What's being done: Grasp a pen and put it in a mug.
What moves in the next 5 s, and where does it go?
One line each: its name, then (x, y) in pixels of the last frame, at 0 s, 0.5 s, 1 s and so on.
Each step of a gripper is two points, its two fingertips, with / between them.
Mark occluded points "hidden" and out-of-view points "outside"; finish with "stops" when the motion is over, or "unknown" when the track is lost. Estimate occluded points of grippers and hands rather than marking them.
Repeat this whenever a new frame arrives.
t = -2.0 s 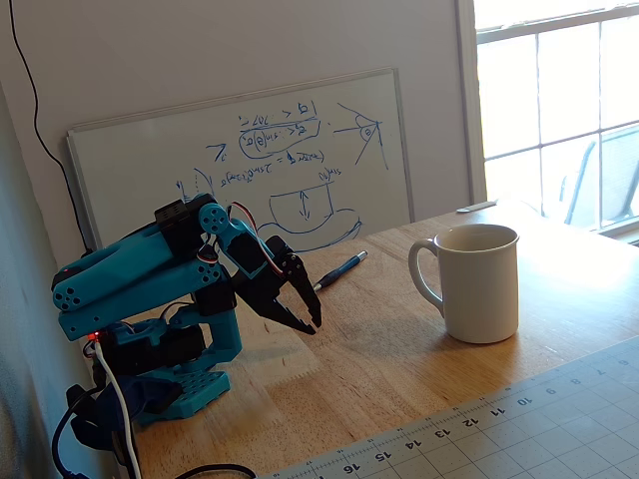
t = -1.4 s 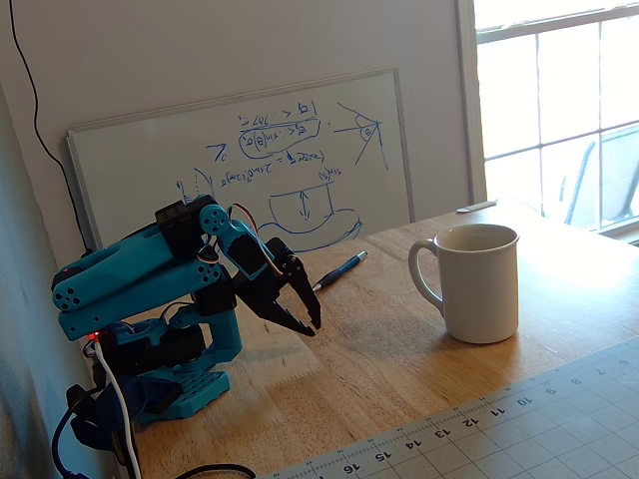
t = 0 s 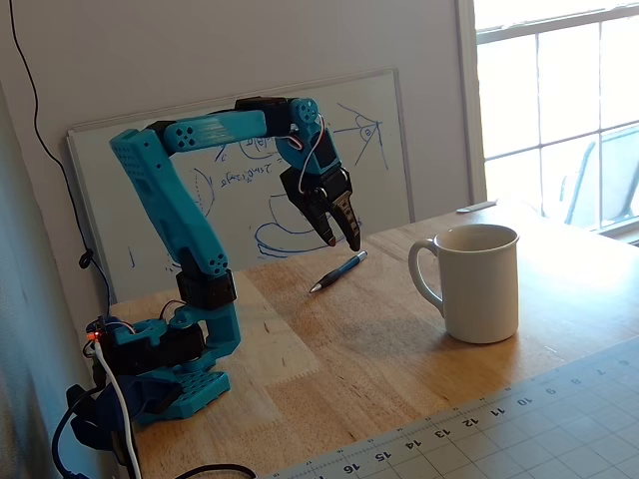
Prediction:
gripper: (337, 249)/(357, 252) (330, 254)/(350, 259) (333, 263)/(354, 269) (334, 269)/(354, 275) (334, 269)/(340, 271) (334, 268)/(340, 270) (345, 240)/(351, 242) (342, 247)/(356, 251) (329, 261)/(344, 265) (328, 265)/(343, 269) (327, 271)/(334, 273)

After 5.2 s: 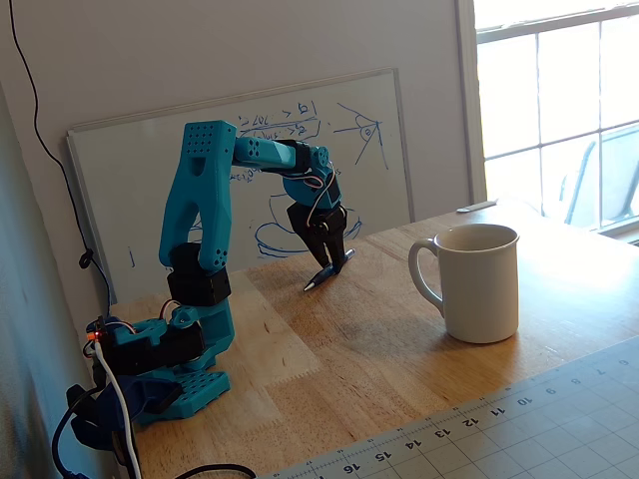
blue and black pen: (329, 269) (331, 269) (340, 253) (372, 213) (436, 148) (459, 146) (473, 157) (480, 199) (487, 241) (490, 259) (490, 259)
gripper: (328, 271)/(334, 273) (329, 271)/(333, 272) (346, 256)/(350, 257) (367, 215)/(371, 216) (440, 146)/(444, 146) (467, 136)/(470, 134) (479, 152)/(482, 150) (483, 204)/(486, 203) (482, 184)/(493, 181) (420, 183)/(421, 182) (349, 289)/(350, 288)

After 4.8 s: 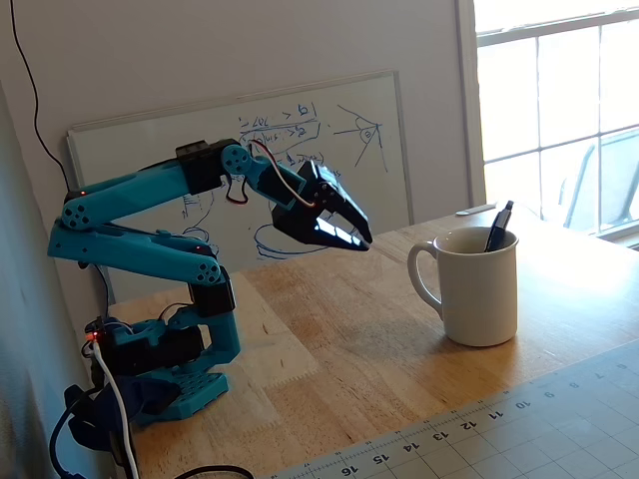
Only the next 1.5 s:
gripper: (370, 248)/(371, 247) (342, 321)/(343, 319) (320, 339)/(321, 338) (320, 339)/(321, 338)

